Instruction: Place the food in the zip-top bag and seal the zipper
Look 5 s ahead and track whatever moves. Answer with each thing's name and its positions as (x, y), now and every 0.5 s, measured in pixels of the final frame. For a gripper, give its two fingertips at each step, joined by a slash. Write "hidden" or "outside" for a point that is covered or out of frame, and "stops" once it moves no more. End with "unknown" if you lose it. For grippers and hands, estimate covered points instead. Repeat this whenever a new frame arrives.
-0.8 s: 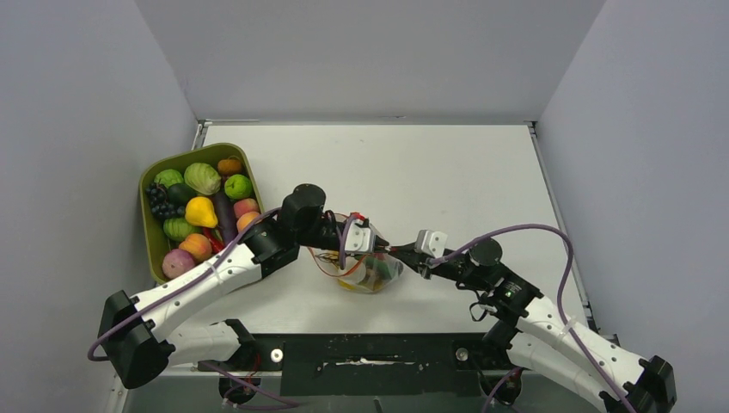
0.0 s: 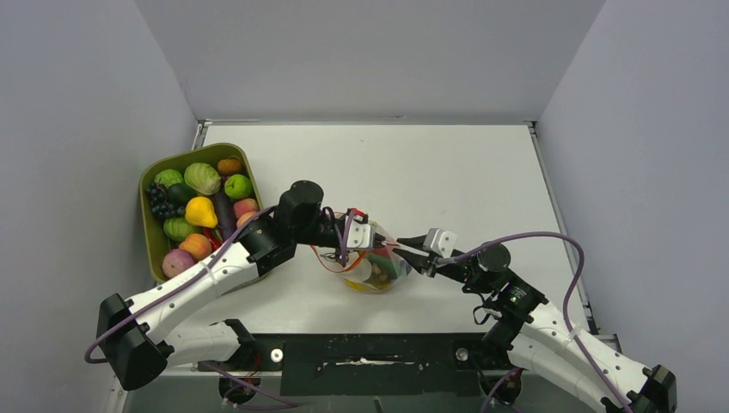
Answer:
clear zip-top bag with red zipper, filled with toy food: (367, 258) (367, 258) (367, 258) (370, 260) (373, 255) (381, 248) (393, 244) (396, 251) (411, 255) (408, 244) (406, 231)
robot's left gripper: (384, 241)/(384, 244) (384, 241)/(384, 245) (385, 240)/(385, 244) (377, 236)/(377, 240) (362, 232)/(362, 236) (349, 230)/(349, 234) (337, 234)/(338, 238) (334, 240)/(335, 244) (346, 246)/(347, 249) (341, 232)/(343, 233) (341, 214)/(346, 217)
robot's right gripper: (393, 248)/(397, 239) (388, 247)/(391, 238) (389, 243)/(391, 240) (396, 235)/(397, 232) (409, 223)/(411, 221) (427, 216)/(429, 214) (443, 215)/(446, 213) (450, 222)/(453, 221) (456, 226)/(458, 224) (446, 210)/(449, 209) (442, 190)/(446, 188)

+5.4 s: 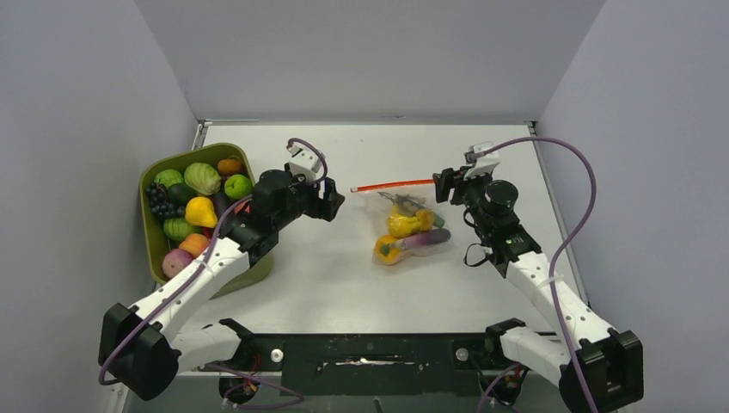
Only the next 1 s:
robot's left gripper: (320, 186)/(343, 196) (294, 175)/(324, 179) (287, 177)/(316, 181)
robot's right gripper: (436, 174)/(461, 167) (446, 187)/(482, 183) (456, 189)/(492, 191)

